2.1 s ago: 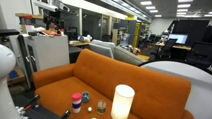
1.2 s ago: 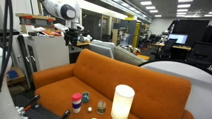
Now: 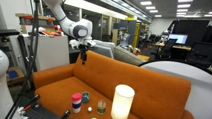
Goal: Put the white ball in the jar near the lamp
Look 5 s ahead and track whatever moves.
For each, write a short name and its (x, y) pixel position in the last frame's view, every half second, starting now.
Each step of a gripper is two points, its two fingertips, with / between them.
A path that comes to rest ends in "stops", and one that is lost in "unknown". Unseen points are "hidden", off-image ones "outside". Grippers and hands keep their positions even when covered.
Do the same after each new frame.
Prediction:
gripper: (84, 63)/(82, 59) (85, 71)/(85, 66) (85, 71)/(85, 66) (84, 82)/(87, 77) (87, 90)/(91, 86) (87, 90)/(91, 85) (87, 96)/(91, 92) (86, 102)/(91, 97) (88, 106)/(93, 101) (88, 108)/(93, 103) (88, 110)/(93, 106)

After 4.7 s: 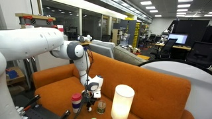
gripper: (88, 109)/(93, 105) (88, 110)/(92, 106) (87, 110)/(92, 105) (85, 110)/(89, 106) (87, 109)/(92, 105) (87, 110)/(91, 106) (86, 111)/(90, 107) (86, 111)/(90, 108) (87, 112)/(90, 109) stops

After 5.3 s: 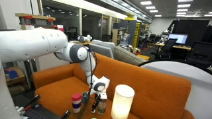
white ball: (93, 111) (94, 105) (95, 100) (99, 98) (101, 101) (102, 102) (103, 103) (103, 104) (101, 104) (99, 106) (100, 110)
gripper: (93, 111)/(94, 109) (94, 105)/(95, 103) (96, 99)/(96, 97) (99, 98)/(100, 96) (101, 102)/(101, 99) (102, 102)/(103, 100) (103, 105)/(104, 101) (103, 105)/(104, 102) (102, 106)/(103, 103) (98, 103)/(99, 101) (100, 101)/(100, 101)

